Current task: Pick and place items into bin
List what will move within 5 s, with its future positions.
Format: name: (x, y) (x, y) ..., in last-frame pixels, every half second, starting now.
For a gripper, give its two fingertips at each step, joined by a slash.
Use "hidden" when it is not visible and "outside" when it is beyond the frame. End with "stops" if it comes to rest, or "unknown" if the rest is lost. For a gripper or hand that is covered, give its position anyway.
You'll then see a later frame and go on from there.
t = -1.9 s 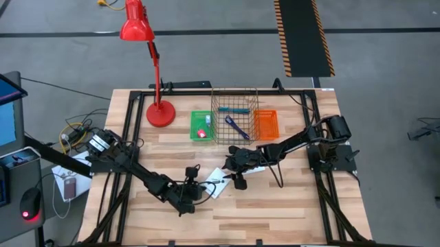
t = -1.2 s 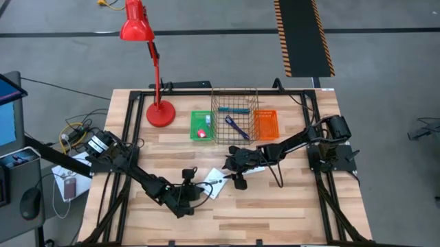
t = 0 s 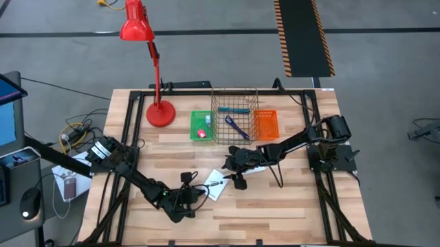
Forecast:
robot's right gripper: (223, 178)/(222, 169) (223, 178)/(222, 169) (223, 178)/(222, 169) (223, 178)/(222, 169) (222, 178)/(221, 169) (222, 178)/(221, 169) (222, 178)/(221, 168) (222, 178)/(221, 168) (222, 178)/(221, 168) (223, 179)/(222, 169) (227, 188)/(226, 180)

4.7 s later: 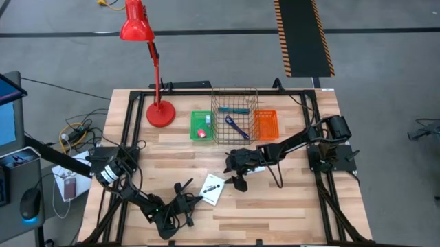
white flat product box: (212, 189) (212, 189) (212, 189) (212, 190) (212, 190) (212, 191) (213, 193) (214, 198) (225, 180) (245, 149) (262, 128)
robot's left gripper: (200, 196)/(200, 196) (200, 196)/(200, 196) (200, 196)/(200, 196) (200, 196)/(200, 196) (200, 196)/(200, 196) (199, 197)/(199, 197) (199, 197)/(199, 197) (196, 205)/(196, 205) (200, 198)/(200, 198) (203, 190)/(203, 190) (207, 179)/(207, 179)
robot's right gripper: (224, 183)/(223, 173) (226, 188)/(227, 180) (221, 189)/(222, 182) (224, 190)/(226, 183) (223, 193)/(225, 185) (222, 194)/(223, 188) (222, 192)/(222, 189) (224, 194)/(224, 193) (231, 178)/(231, 176) (255, 151)/(255, 149) (273, 124)/(274, 123)

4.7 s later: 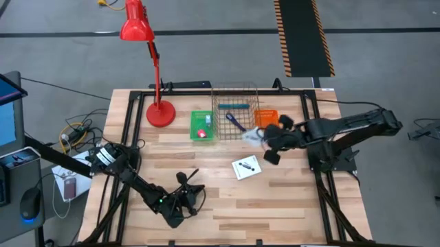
white flat product box: (255, 137) (267, 122) (278, 108) (274, 113) (271, 118) stops
robot's left gripper: (205, 185)/(205, 185) (209, 176)/(209, 176) (218, 169)/(218, 169) (217, 170)/(217, 170) (217, 171)/(217, 171) (218, 172)/(218, 172) (218, 174)/(218, 174) (220, 176)/(220, 176) (229, 176)/(229, 176) (240, 177)/(240, 177) (235, 169)/(235, 169)
robot's right gripper: (265, 139)/(265, 137) (280, 117)/(281, 116) (285, 113)/(286, 112) (275, 119)/(278, 118) (271, 123)/(276, 118) (272, 125)/(276, 119) (269, 144)/(269, 143) (263, 160)/(263, 160) (263, 155)/(263, 155) stops

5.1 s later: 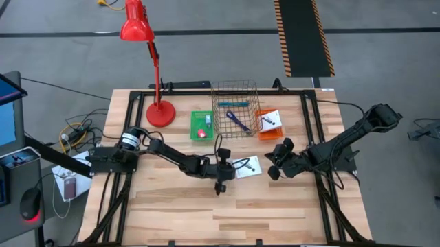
white flat product box: (247, 167) (248, 167) (248, 167) (252, 167) (252, 179) (253, 187) stops
robot's left gripper: (235, 169)/(235, 169) (238, 170)/(238, 170) (237, 168)/(237, 168) (236, 171)/(236, 171) (234, 175)/(234, 175) (235, 175)/(235, 175) (240, 177)/(240, 177) (242, 178)/(242, 178) (243, 183)/(243, 183) stops
robot's right gripper: (265, 155)/(265, 155) (264, 155)/(264, 155) (264, 156)/(264, 156) (263, 156)/(263, 156) (263, 162)/(264, 161) (262, 163)/(264, 160) (263, 163)/(264, 160) (263, 164)/(265, 160) (268, 184)/(268, 176) (269, 195)/(267, 185) (266, 195)/(264, 185)

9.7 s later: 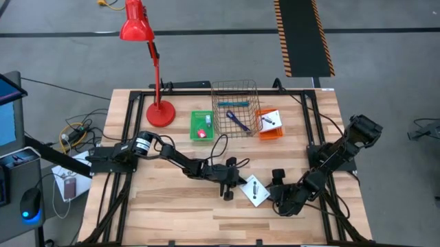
white flat product box: (254, 191) (254, 191) (254, 191) (253, 191) (252, 190) (255, 192) (258, 193) (261, 195) stops
robot's right gripper: (266, 198)/(265, 187) (266, 197)/(265, 187) (265, 196)/(263, 187) (263, 194)/(262, 185) (259, 193)/(258, 184) (257, 190)/(257, 182) (254, 179)/(255, 171) (252, 183)/(252, 176) (258, 195)/(257, 186) (264, 204)/(264, 192) (258, 201)/(261, 189)

